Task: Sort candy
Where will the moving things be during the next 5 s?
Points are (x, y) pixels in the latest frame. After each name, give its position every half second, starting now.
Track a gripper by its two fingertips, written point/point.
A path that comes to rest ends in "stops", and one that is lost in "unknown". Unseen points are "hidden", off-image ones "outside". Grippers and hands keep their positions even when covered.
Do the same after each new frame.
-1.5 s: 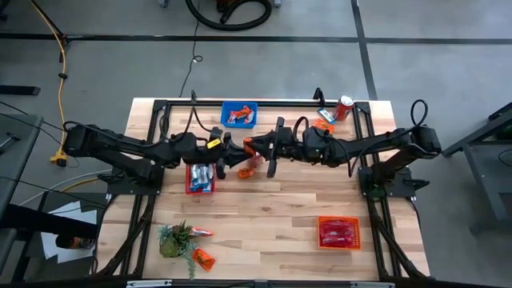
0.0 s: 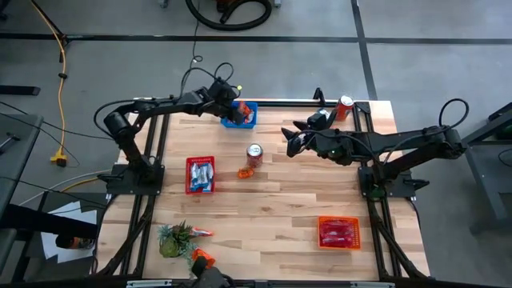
orange wrapped candy: (246, 173) (246, 173) (246, 173) (246, 173) (246, 173) (238, 157) (234, 137) (234, 121) (241, 110) stops
robot's left gripper: (237, 114)/(239, 114) (237, 107)/(243, 110) (234, 154)/(238, 163) (244, 166)/(246, 177) (242, 173)/(243, 181) (235, 167)/(235, 167) (234, 143)/(234, 143) (236, 136)/(236, 136) (240, 107)/(240, 107) (233, 121)/(233, 121) (235, 109)/(239, 112)
robot's right gripper: (282, 129)/(293, 123) (281, 134)/(291, 128) (280, 136)/(291, 130) (281, 137)/(291, 130) (281, 137)/(291, 130) (278, 144)/(286, 137) (262, 142)/(269, 135) (255, 138)/(262, 134) (264, 128)/(271, 124) (288, 125)/(295, 120) (293, 124)/(300, 118)

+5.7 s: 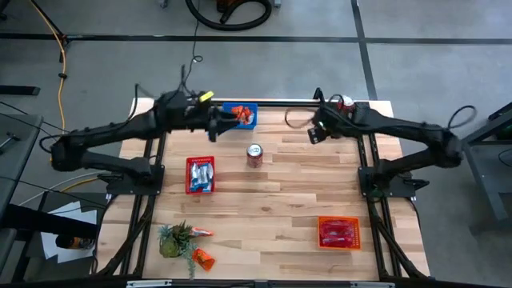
orange wrapped candy: hidden (324, 127) (322, 126) (310, 123) (284, 136) (258, 149) (259, 154) (241, 134) (240, 110) (244, 100) (247, 110)
robot's left gripper: (237, 115)/(240, 121) (226, 116)/(226, 123) (225, 115)/(225, 122) (217, 110)/(217, 118) (233, 125)/(233, 137) (249, 141)/(248, 154) (257, 148)/(256, 158) (245, 144)/(245, 144) (221, 114)/(221, 114) (246, 107)/(246, 107) (243, 114)/(243, 114)
robot's right gripper: (318, 131)/(331, 127) (318, 130)/(329, 124) (321, 132)/(327, 130) (310, 129)/(310, 129) (265, 145)/(265, 144) (257, 151)/(257, 151) (257, 157)/(257, 156) (260, 154)/(260, 144) (280, 146)/(282, 136) (283, 138)/(287, 129) (285, 140)/(290, 132)

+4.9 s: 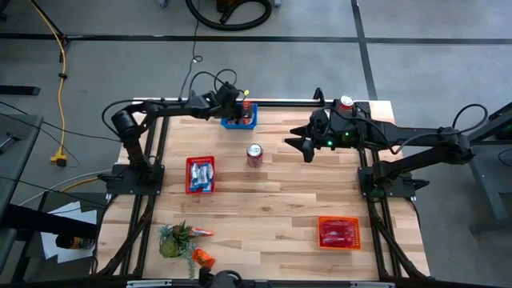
orange and white wrapped candy: (202, 232) (202, 232) (202, 232) (202, 232) (202, 232) (202, 232) hidden hidden hidden (234, 137) (240, 120)
robot's left gripper: (244, 114)/(244, 114) (243, 115)/(245, 115) (250, 114)/(255, 113) (246, 112)/(251, 116) (233, 188)/(230, 199) (217, 220)/(212, 230) (211, 227)/(209, 239) (211, 227)/(209, 238) (217, 222)/(217, 222) (237, 132)/(237, 132) (238, 115)/(238, 115)
robot's right gripper: (285, 140)/(290, 132) (285, 140)/(290, 132) (285, 141)/(290, 132) (286, 142)/(291, 133) (287, 145)/(292, 136) (291, 149)/(296, 139) (292, 150)/(297, 140) (294, 151)/(299, 141) (294, 151)/(299, 141) (286, 144)/(291, 134) (282, 136)/(286, 127)

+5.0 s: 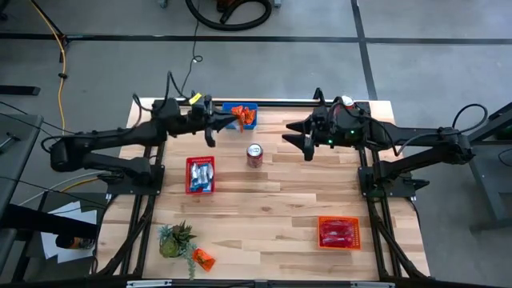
orange and white wrapped candy: (240, 120) (236, 108) (233, 113) (229, 116) stops
robot's left gripper: (238, 115)/(238, 115) (235, 98)/(235, 98) (232, 108)/(232, 108) (224, 108)/(228, 109) (230, 107)/(234, 111) (220, 156)/(221, 164) (222, 205)/(216, 215) (234, 238)/(227, 249) (220, 265)/(213, 275) (212, 258)/(206, 267) (212, 256)/(207, 264)
robot's right gripper: (282, 136)/(286, 127) (276, 125)/(282, 119) (274, 128)/(280, 122) (273, 135)/(278, 129) (272, 141)/(276, 135) (272, 141)/(276, 135) (274, 147)/(279, 140) (283, 170)/(288, 162) (291, 194)/(293, 182) stops

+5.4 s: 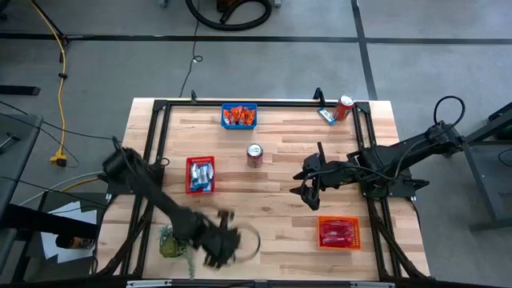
orange wrapped candy: hidden hidden hidden (209, 170) (211, 167) (213, 163) (217, 155) (231, 131) (239, 117) stops
robot's left gripper: (231, 241)/(231, 241) (216, 144)/(216, 144) (219, 129)/(219, 129) (211, 156)/(212, 158) (194, 159)/(204, 161) (201, 162)/(209, 163) (219, 144)/(219, 144) (236, 99)/(236, 99) (233, 105)/(233, 105) (232, 109)/(233, 109) (227, 89)/(232, 91)
robot's right gripper: (290, 191)/(293, 179) (290, 188)/(293, 177) (278, 171)/(283, 160) (276, 159)/(282, 151) (283, 166)/(289, 156) (284, 167)/(290, 157) (284, 166)/(290, 157) (282, 152)/(290, 145) (282, 151)/(290, 145) (283, 148)/(291, 143) (281, 138)/(289, 133)

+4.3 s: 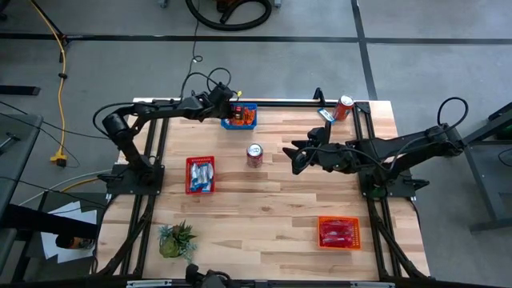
robot's left gripper: (233, 111)/(234, 111) (228, 96)/(232, 96) (215, 83)/(219, 87) (219, 85)/(223, 90) (215, 70)/(219, 75) (200, 53)/(204, 58) stops
robot's right gripper: (283, 149)/(291, 143) (282, 148)/(291, 142) (288, 118)/(298, 116) (315, 118)/(327, 118) (321, 116)/(330, 118) (331, 122)/(331, 122) (329, 119)/(329, 119) (321, 128)/(321, 128) (319, 128)/(319, 128) (326, 118)/(326, 118) (319, 126)/(319, 126)

